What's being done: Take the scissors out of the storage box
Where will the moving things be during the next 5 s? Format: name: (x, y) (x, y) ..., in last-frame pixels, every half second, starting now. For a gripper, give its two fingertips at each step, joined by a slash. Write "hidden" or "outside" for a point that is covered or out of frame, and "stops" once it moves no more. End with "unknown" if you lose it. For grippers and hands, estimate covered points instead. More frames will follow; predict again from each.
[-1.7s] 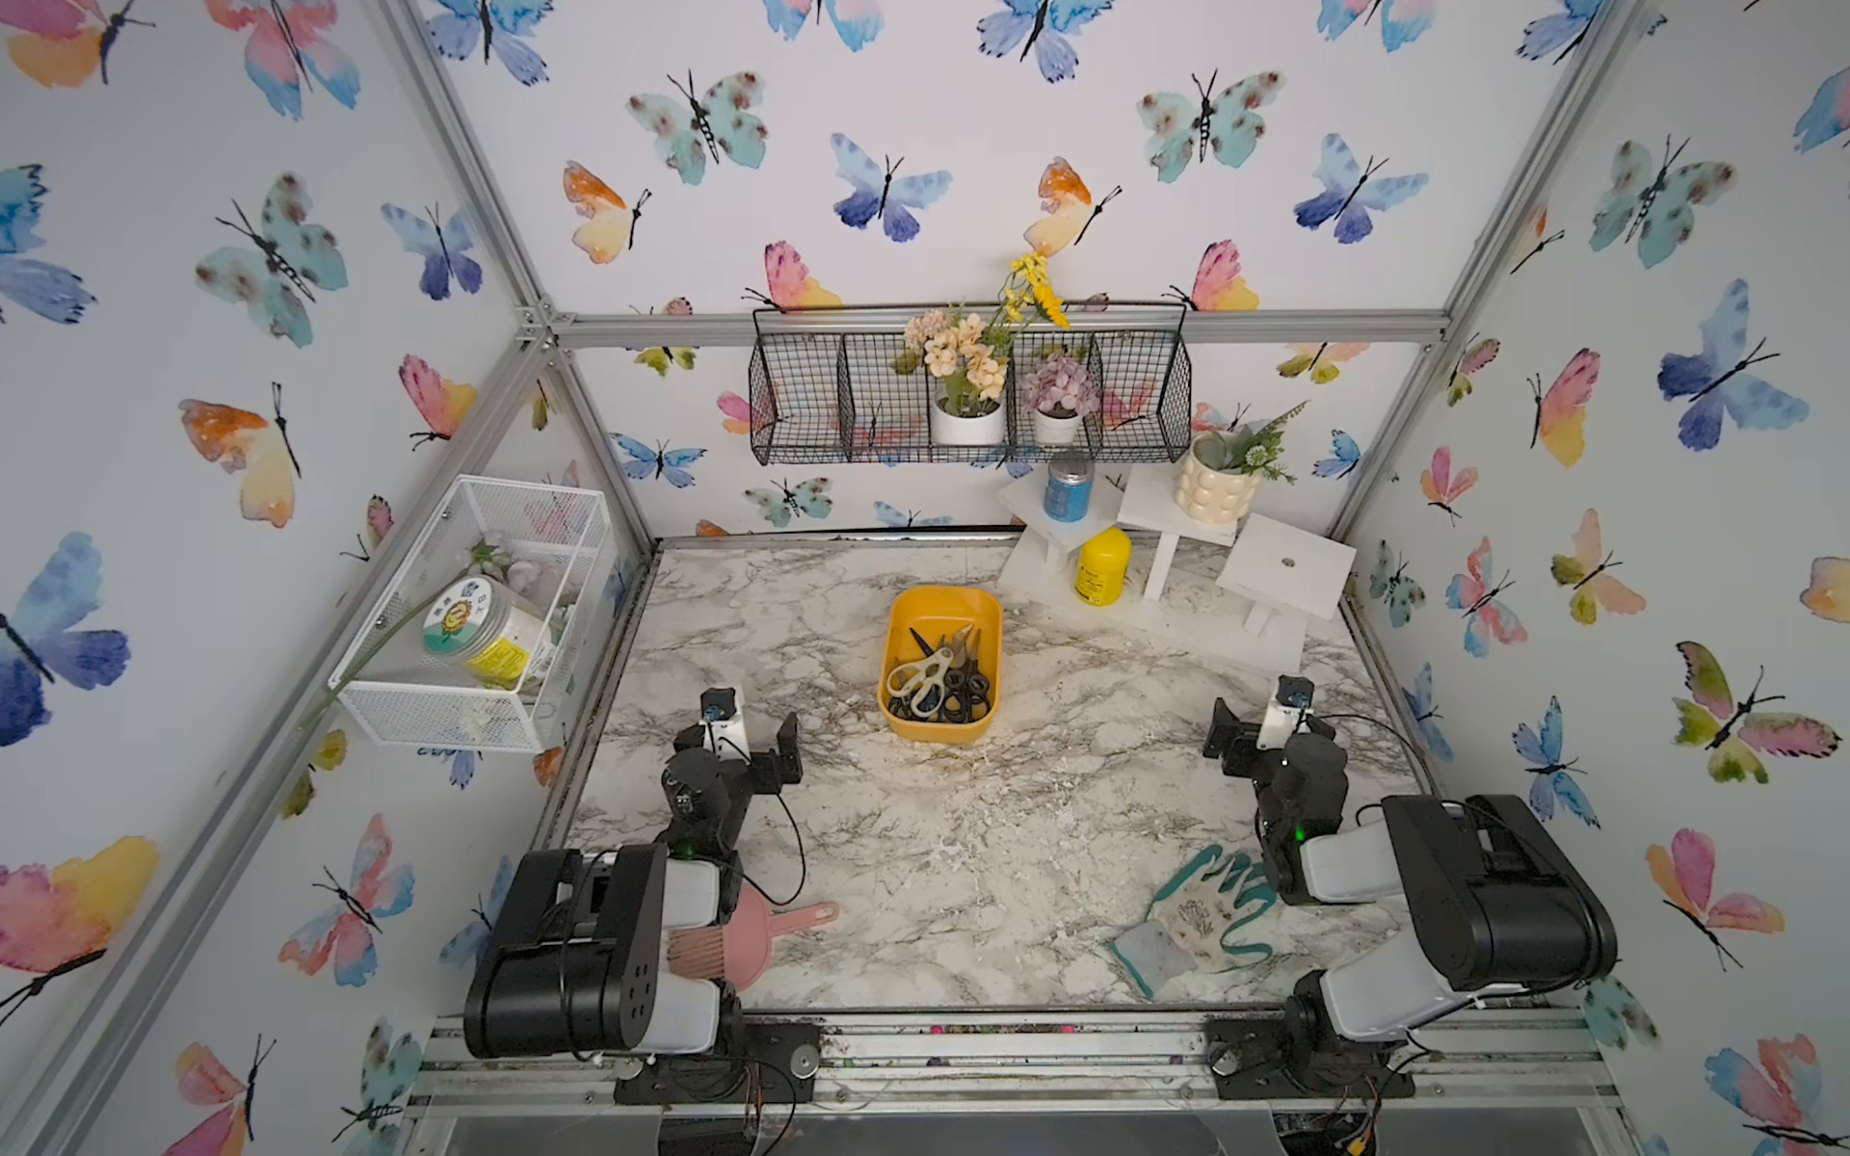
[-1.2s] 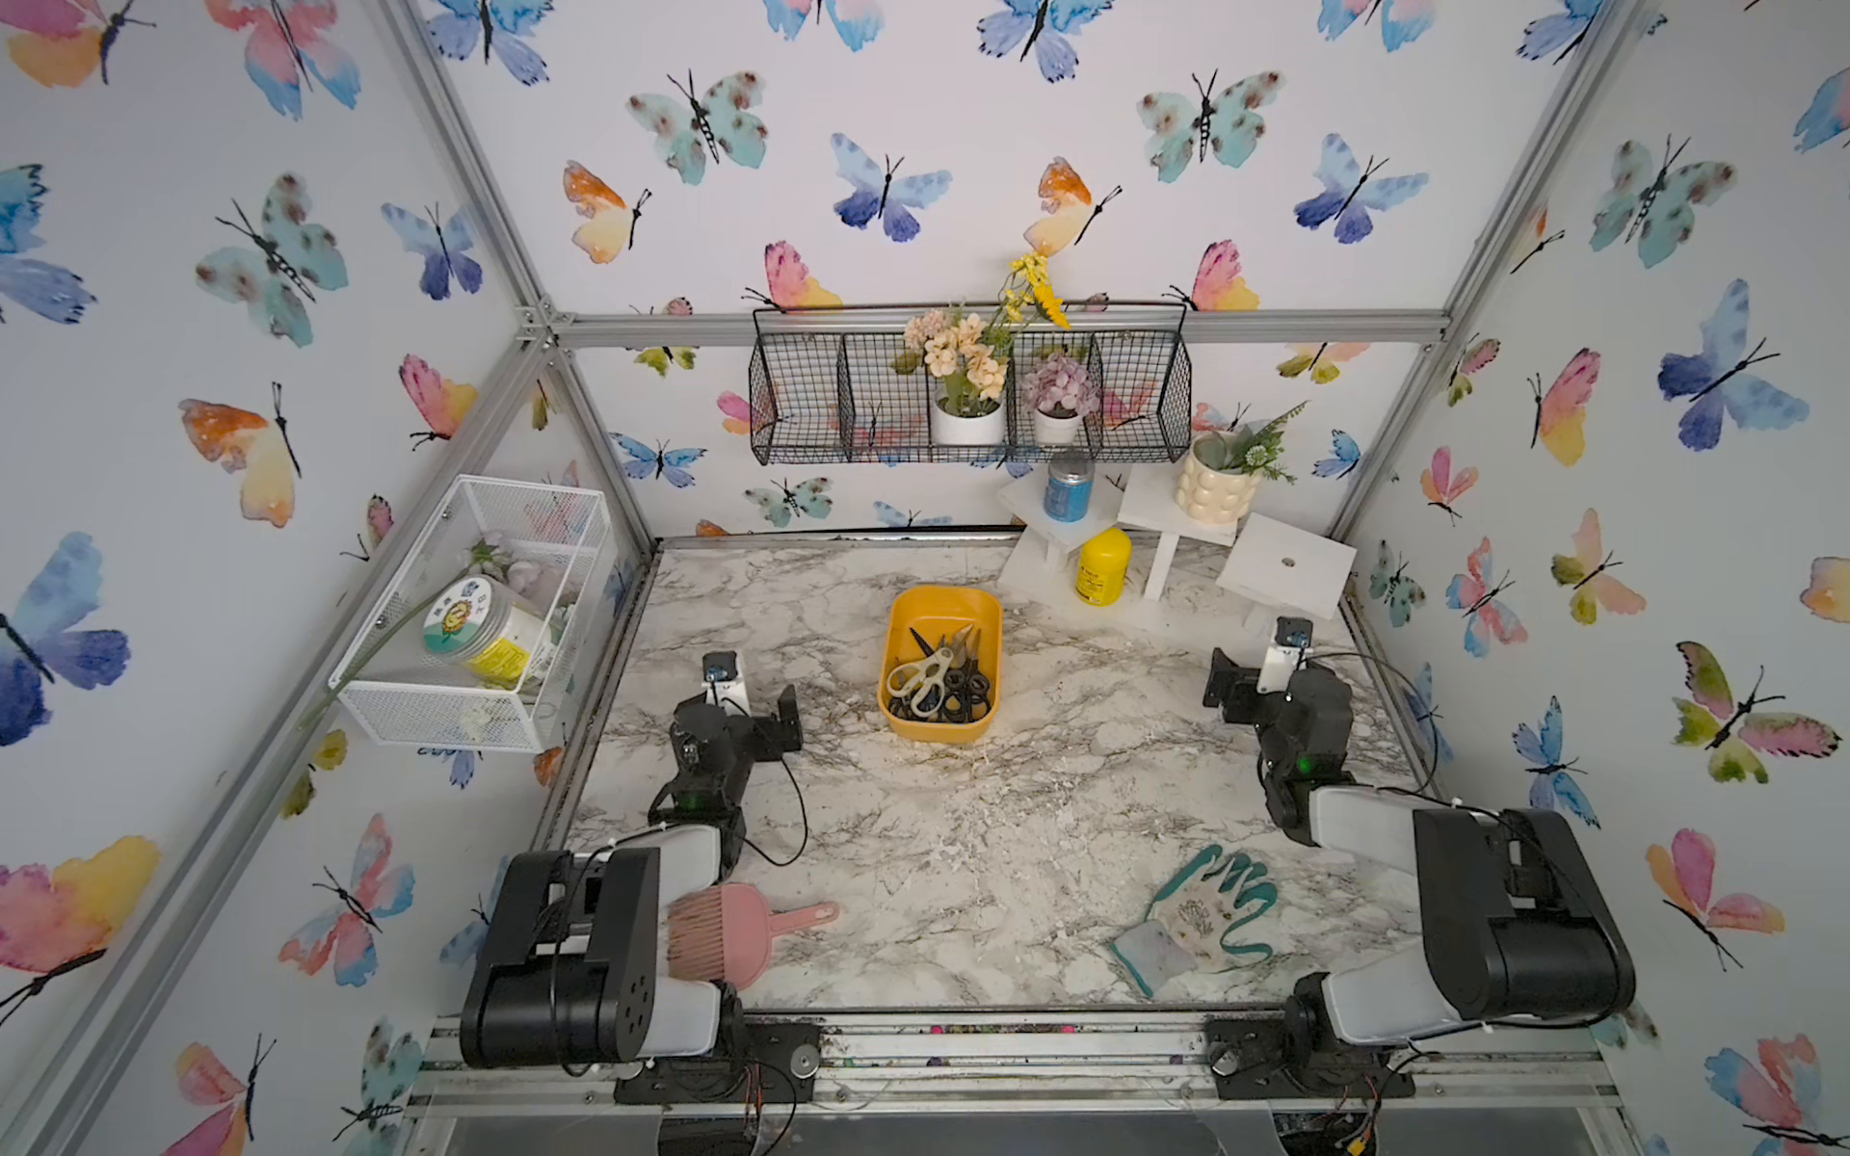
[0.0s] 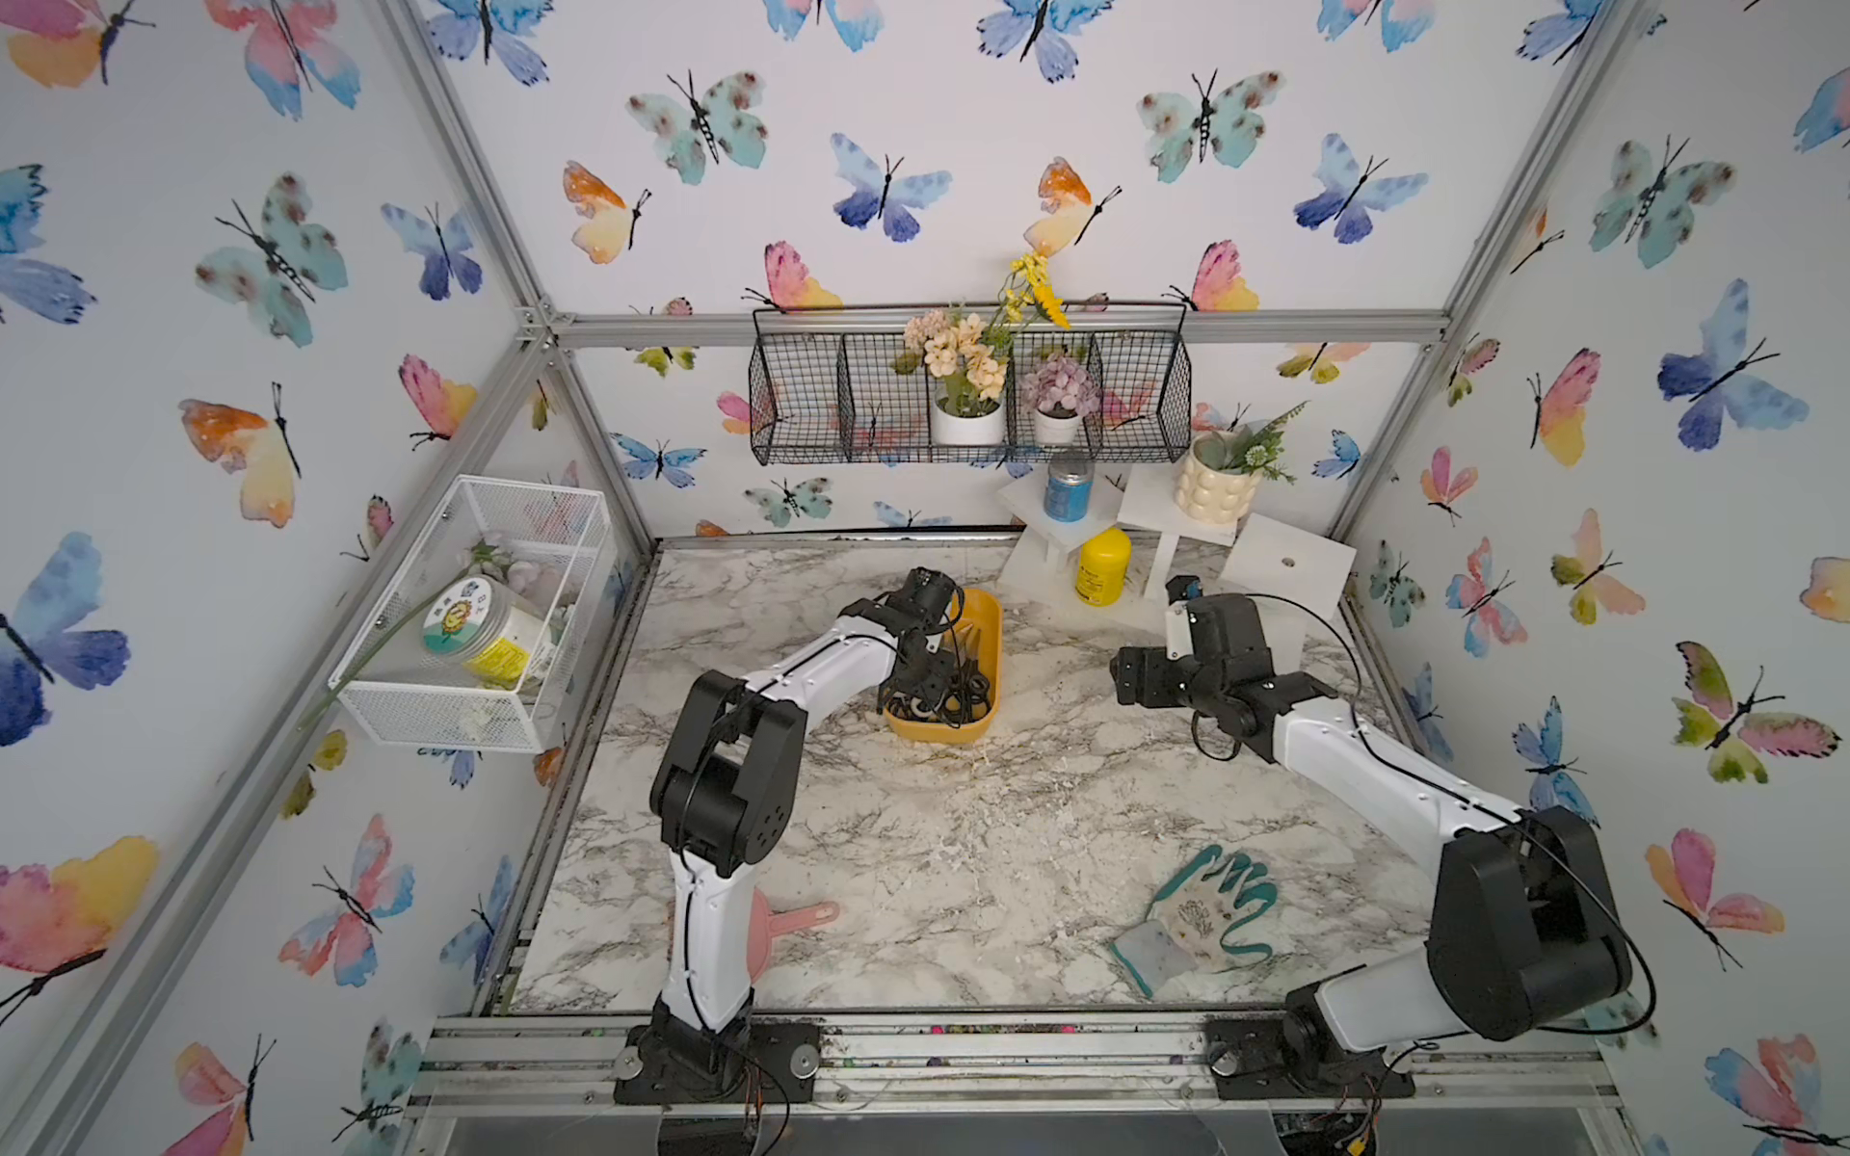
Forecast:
cream-handled scissors: (931, 673) hidden hidden hidden hidden hidden (847, 760) stops
left gripper: (945, 694)/(914, 691) (947, 702)/(926, 699) (944, 684)/(928, 681) (893, 711)/(879, 709) (855, 769)/(835, 767) (873, 762)/(846, 760) (925, 683)/(893, 683) (961, 677)/(930, 675) (956, 689)/(927, 686) (948, 687)/(929, 684) (942, 684)/(928, 681)
right gripper: (1113, 662)/(1127, 688) (1110, 668)/(1124, 694) (1108, 669)/(1123, 695) (1072, 678)/(1086, 706) (1036, 683)/(1050, 712) stops

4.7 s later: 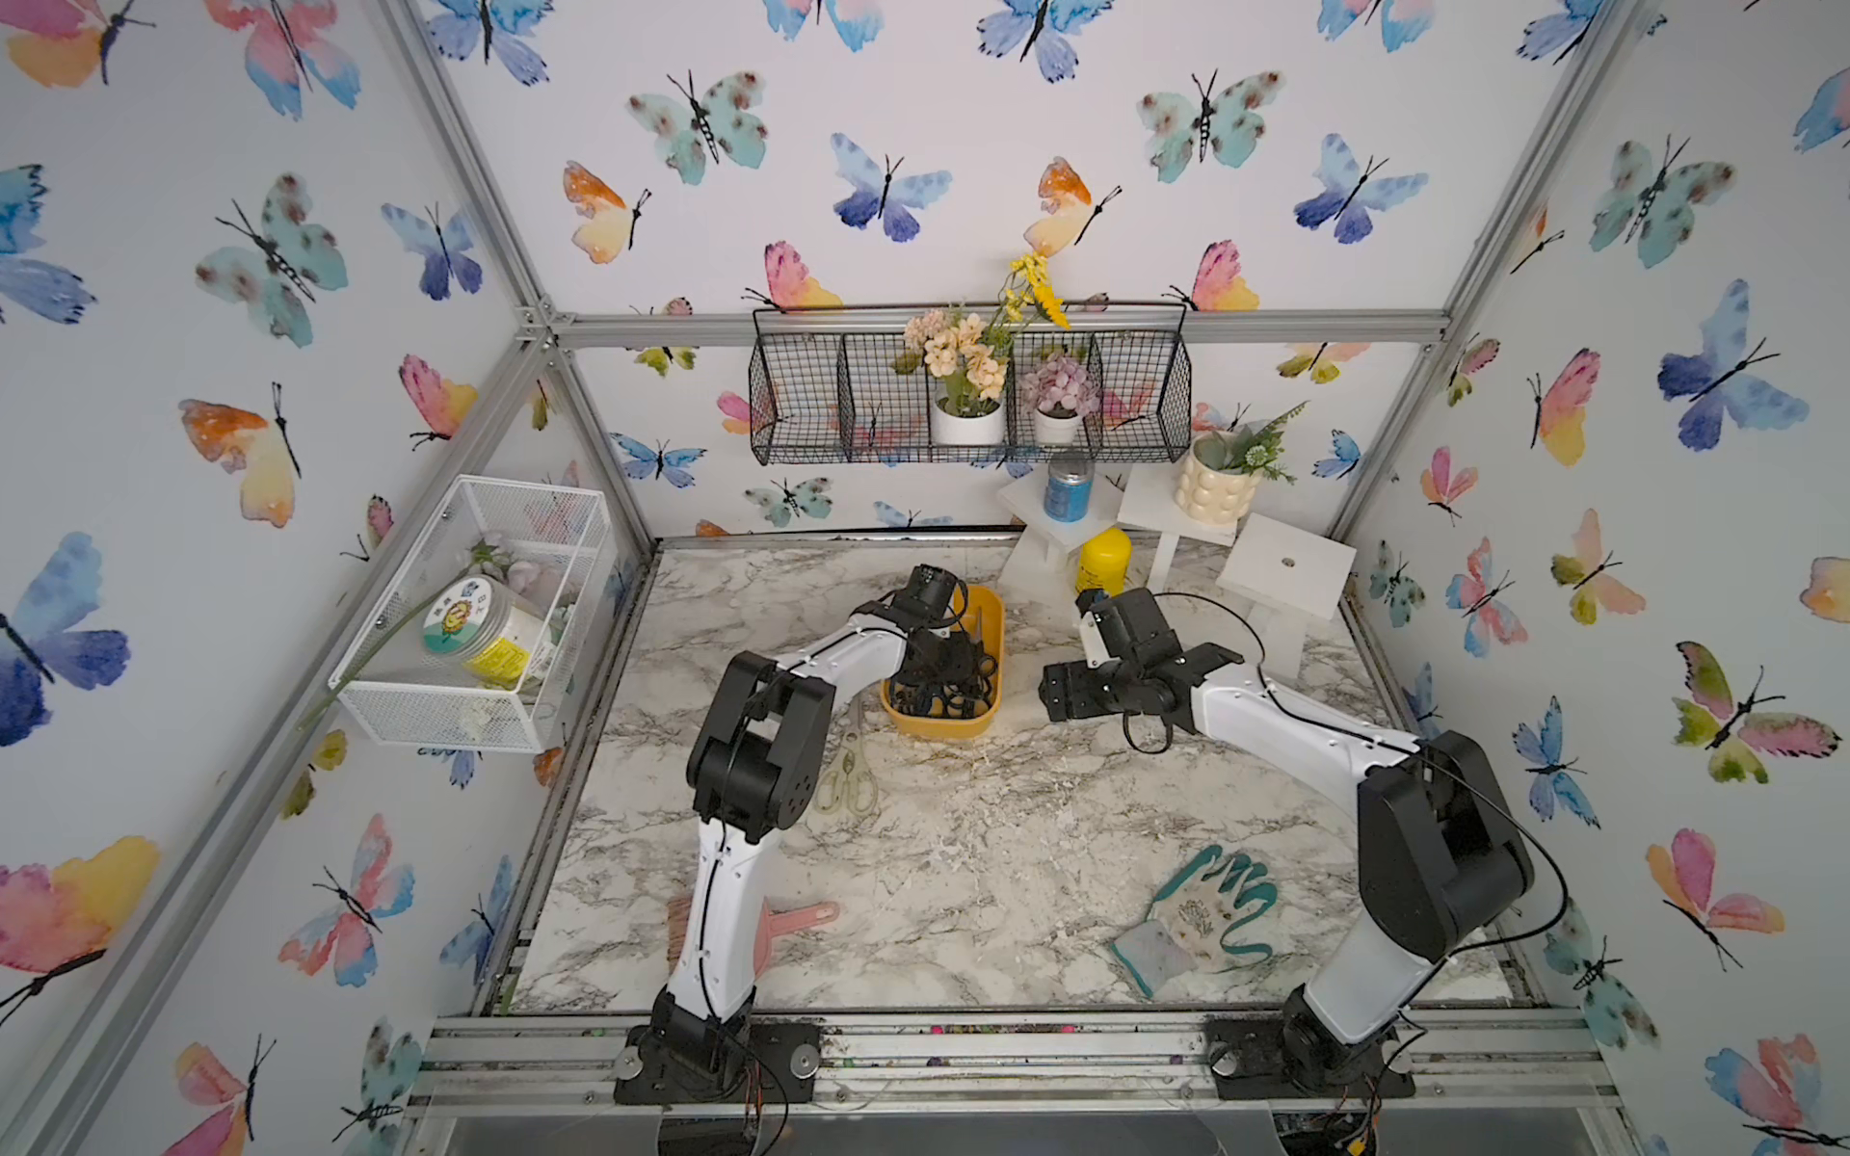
small black-handled scissors: (925, 685) hidden hidden hidden (884, 780) (894, 786) (897, 782) (899, 777) stops
left gripper: (945, 685)/(931, 682) (939, 682)/(926, 681) (932, 680)/(920, 679) (918, 716)/(909, 723) (882, 783)/(870, 786) (885, 802)/(867, 805) (901, 807)/(880, 810) (907, 811)/(887, 814) (909, 810)/(887, 812) (918, 799)/(894, 800) (937, 741)/(909, 741)
right gripper: (1041, 679)/(1052, 708) (1038, 677)/(1049, 705) (1035, 674)/(1047, 703) (999, 654)/(1011, 679) (991, 656)/(1006, 676) (1002, 643)/(1013, 661) (1022, 648)/(1032, 667) stops

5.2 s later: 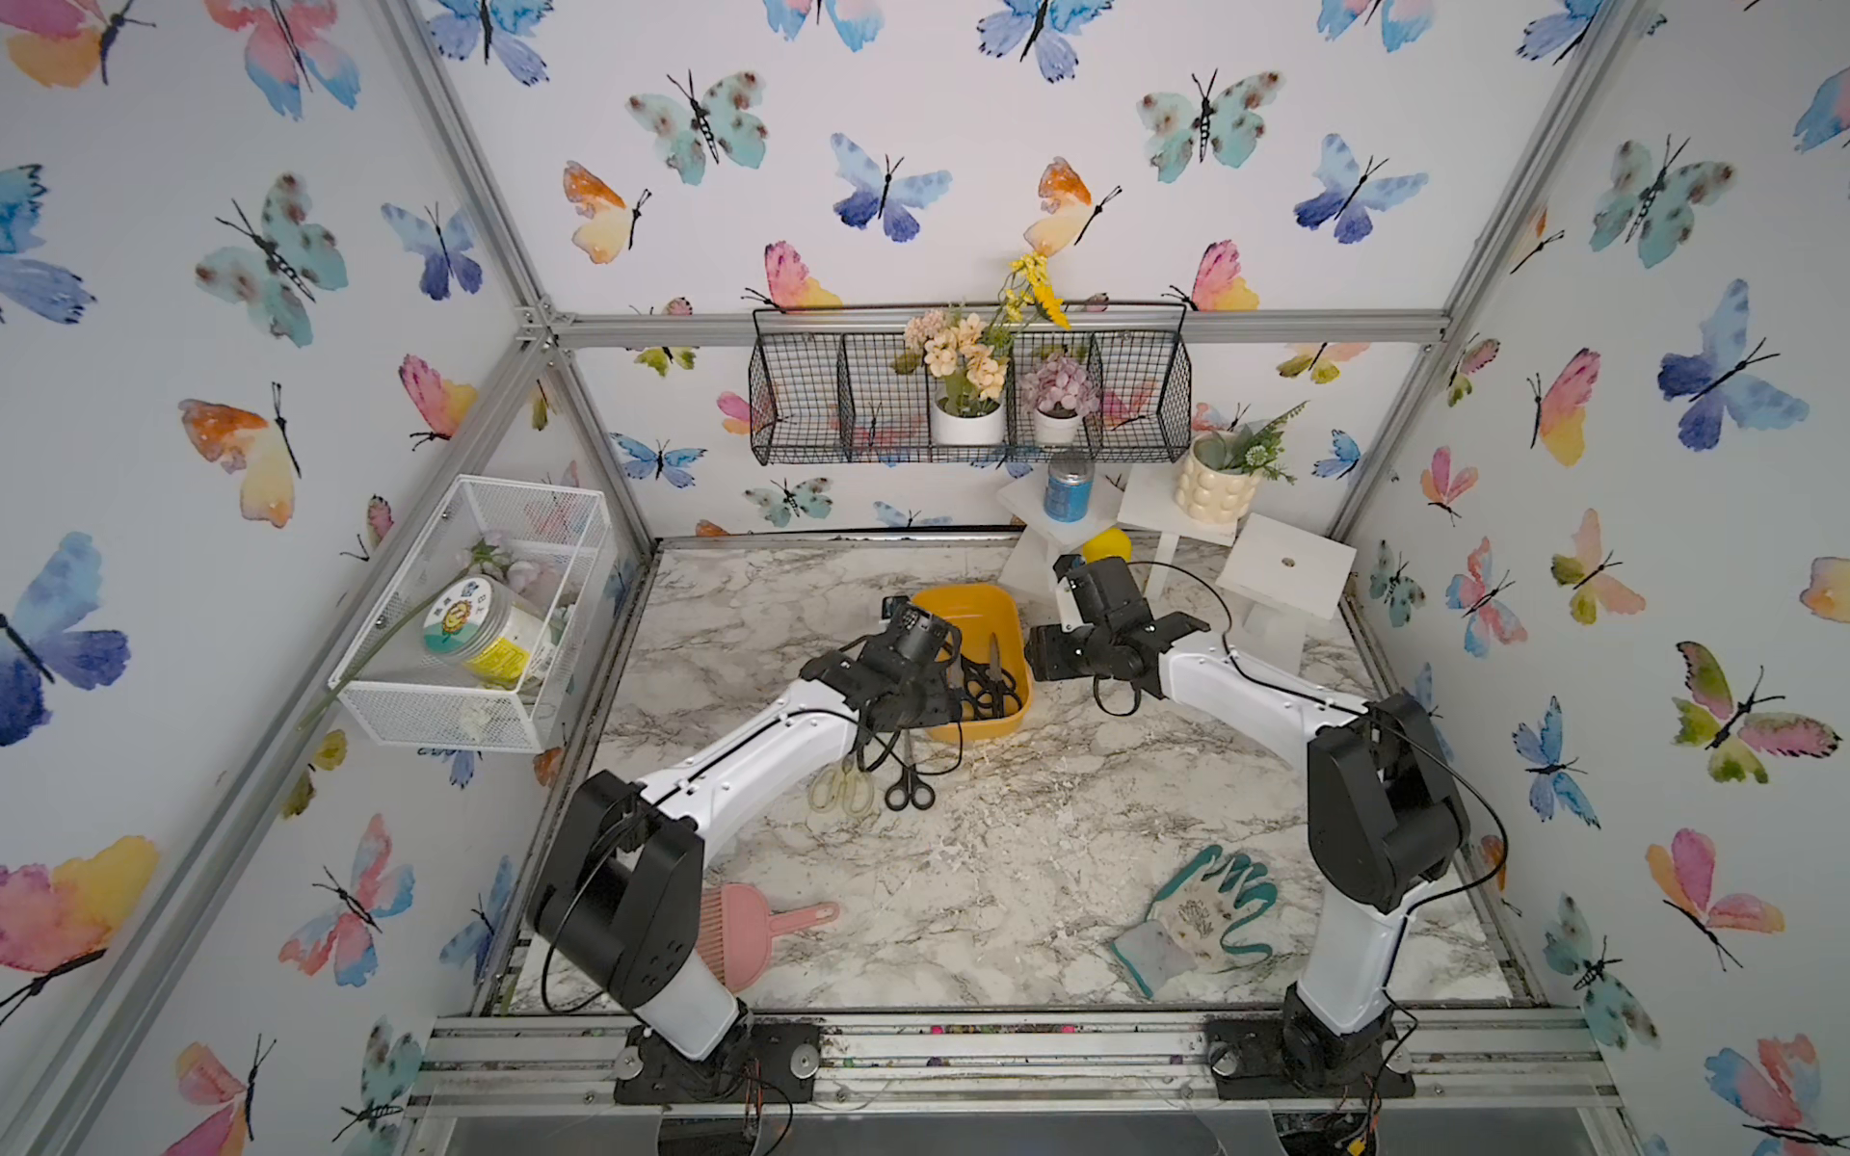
blue-handled scissors: (951, 679) (948, 679) (942, 682) (937, 677) (930, 677) (919, 722) (899, 736) (902, 749) (906, 758) (938, 786) (971, 805)
left gripper: (945, 711)/(916, 711) (968, 705)/(939, 702) (960, 705)/(936, 702) (951, 686)/(935, 685) (944, 673)/(929, 673) (931, 712)/(917, 712) (914, 724)/(899, 724) (914, 737)/(899, 737) (920, 744)/(906, 744) (950, 778)/(935, 778) (983, 797)/(968, 797)
right gripper: (1026, 647)/(1038, 673) (1032, 647)/(1046, 676) (1032, 650)/(1046, 679) (1031, 649)/(1044, 678) (1028, 649)/(1039, 678) (1017, 661)/(1028, 686) (1009, 649)/(1020, 666) (993, 617)/(1002, 634) (1007, 603)/(1019, 622) (1021, 600)/(1035, 626) (1047, 616)/(1061, 643)

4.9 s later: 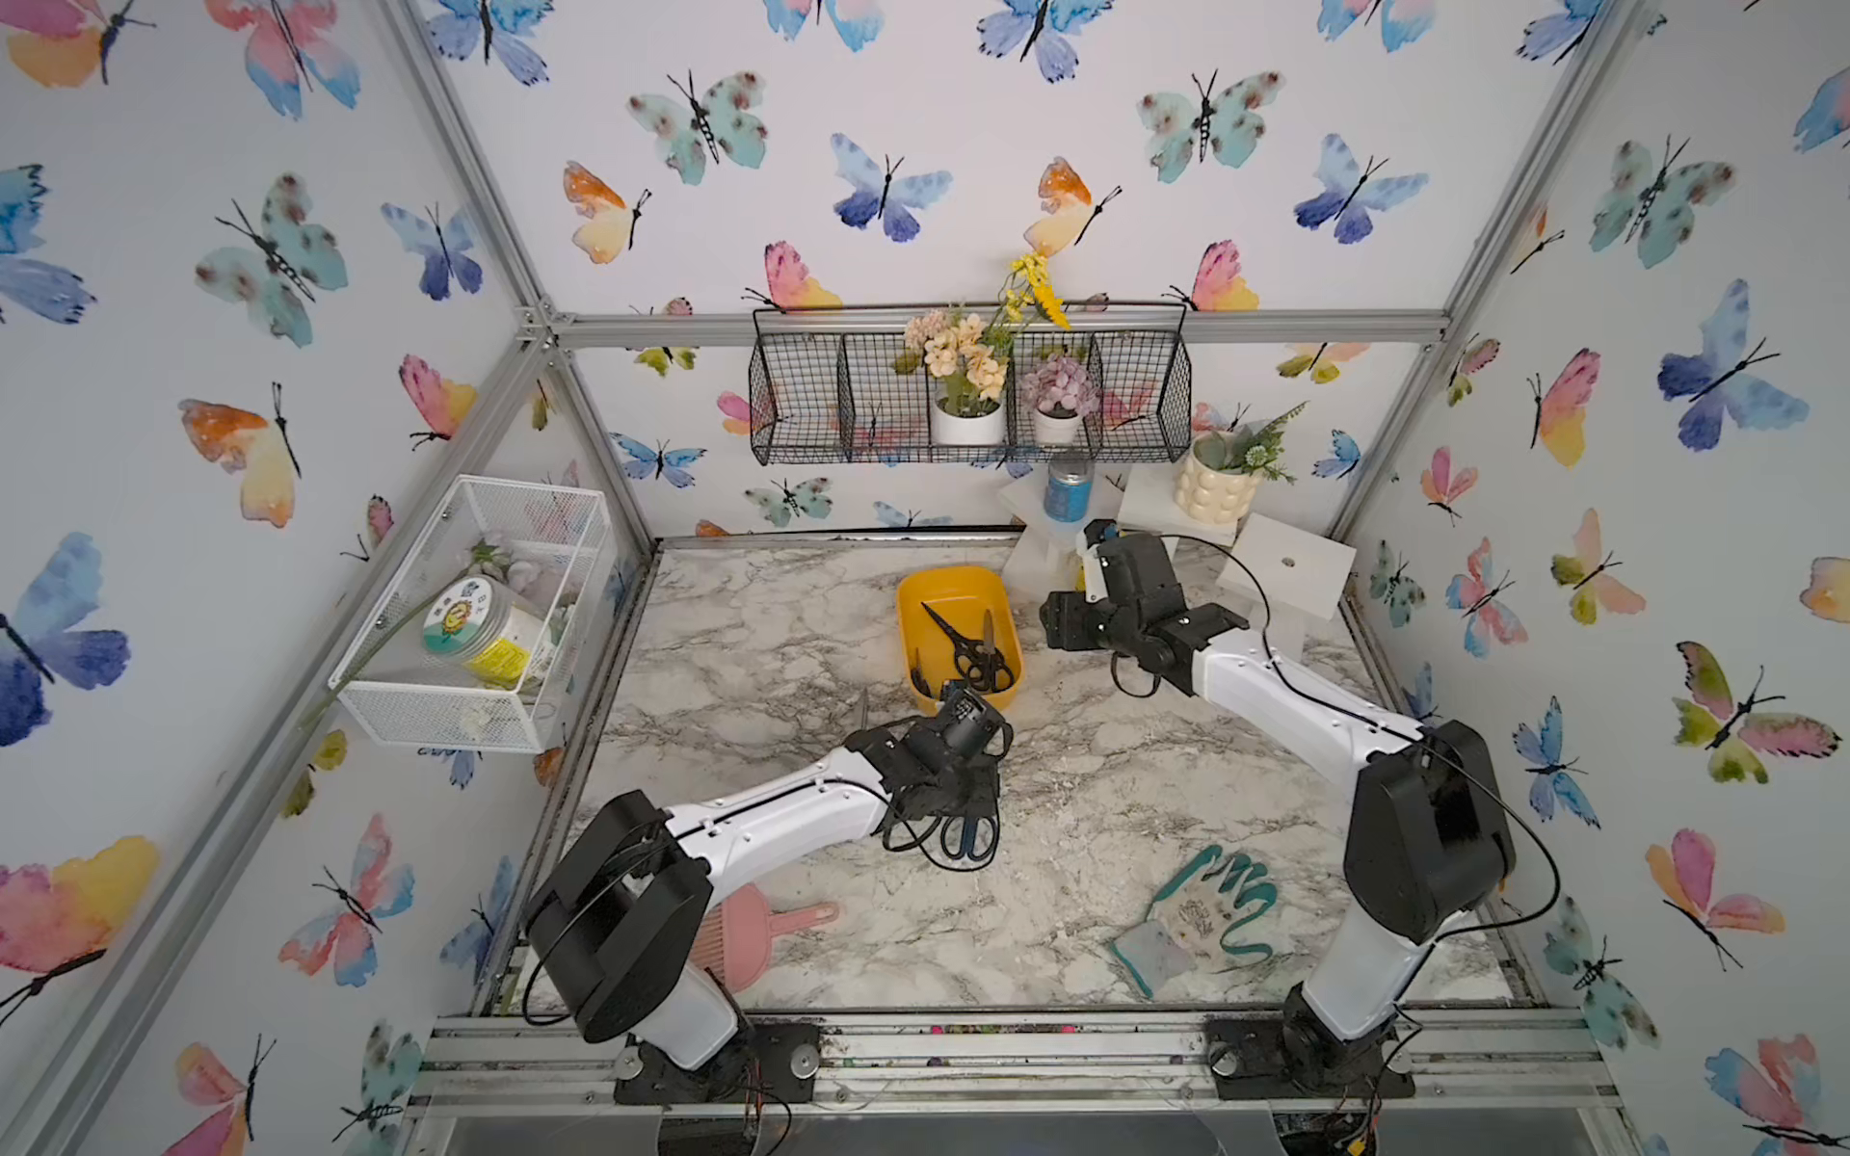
blue-handled scissors: (968, 806) (986, 799) (966, 772) stops
left gripper: (980, 798)/(966, 798) (1000, 795)/(986, 795) (983, 770)/(964, 770) (992, 751)/(964, 751) (994, 697)/(962, 697) (977, 646)/(945, 646) (977, 650)/(945, 650) (984, 664)/(959, 664) (982, 665)/(968, 666) (974, 633)/(963, 639) (977, 642)/(969, 648)
right gripper: (1044, 613)/(1058, 639) (1069, 641)/(1081, 669) (1069, 645)/(1082, 674) (1065, 647)/(1077, 676) (1058, 647)/(1072, 676) (1048, 646)/(1060, 675) (1034, 640)/(1045, 668) (1032, 643)/(1044, 672) (1030, 643)/(1042, 672) (1001, 631)/(1016, 657) (980, 639)/(988, 664)

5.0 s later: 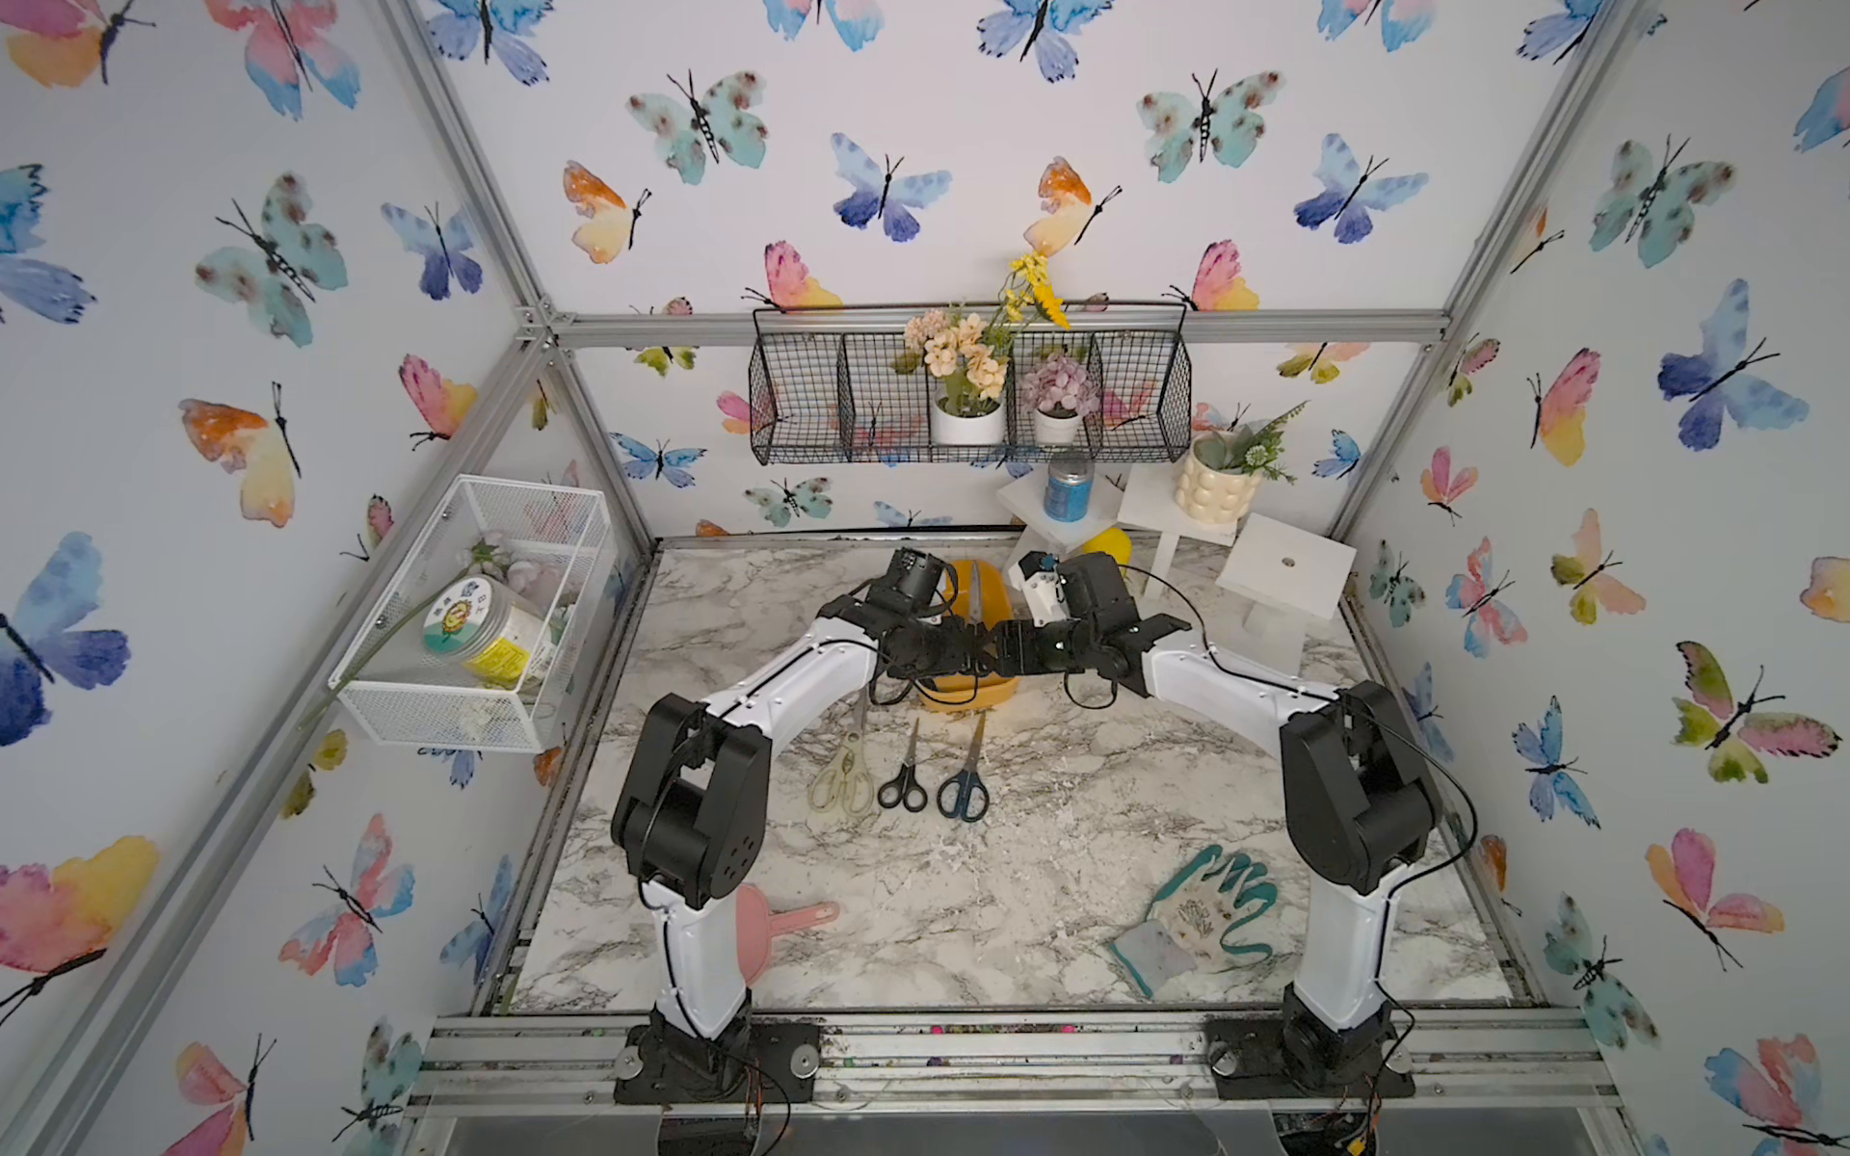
black-handled steel scissors: (977, 621) (983, 627) (994, 648) (1039, 695) (1043, 741) (1035, 746) stops
left gripper: (977, 642)/(968, 647) (978, 642)/(968, 653) (964, 642)/(950, 661) (945, 640)/(924, 655) (944, 636)/(923, 650) (956, 639)/(933, 649) stops
right gripper: (980, 639)/(989, 665) (980, 647)/(986, 661) (991, 668)/(997, 679) (1036, 712)/(1042, 724) (1040, 753)/(1046, 765) (1035, 741)/(1045, 755) (1030, 729)/(1044, 746) (1023, 711)/(1039, 730) (1016, 693)/(1033, 713) (1008, 679)/(1025, 697) (999, 666)/(1016, 683)

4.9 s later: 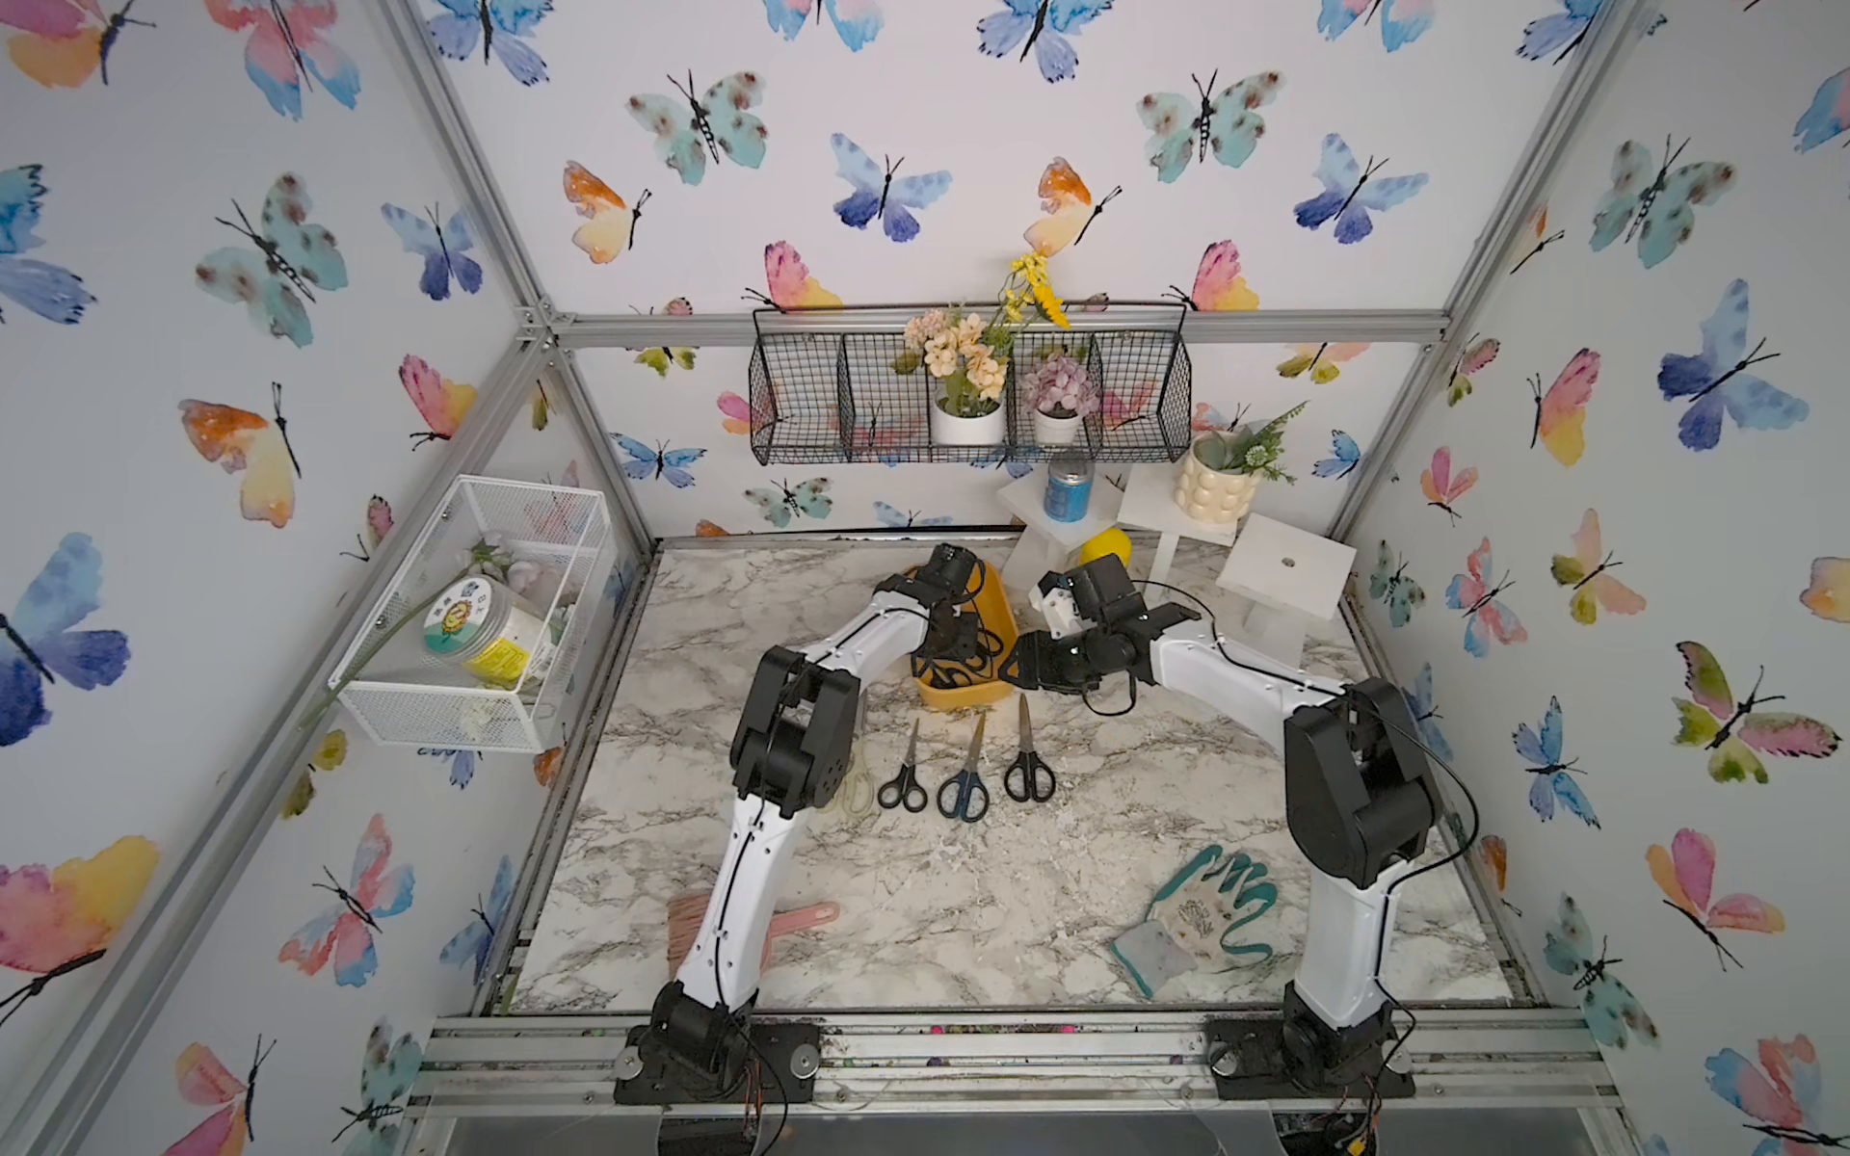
yellow storage box: (957, 633) (931, 616) (919, 613) stops
large all-black scissors: (957, 633) (928, 618) (916, 616) (916, 616) (916, 616) (906, 608) (911, 620) stops
left gripper: (974, 647)/(951, 647) (942, 639)/(919, 639) (931, 639)/(908, 639) (931, 642)/(911, 642) (925, 629)/(906, 631) (920, 609)/(902, 612) (945, 606)/(923, 611) (951, 606)/(926, 614) (926, 627)/(900, 631) (917, 640)/(891, 640) (916, 642)/(893, 642)
right gripper: (1000, 668)/(1017, 685) (989, 656)/(1006, 670) (989, 665)/(1006, 679) (989, 668)/(1006, 682) (982, 653)/(1000, 668) (979, 645)/(996, 660) (972, 628)/(990, 647) stops

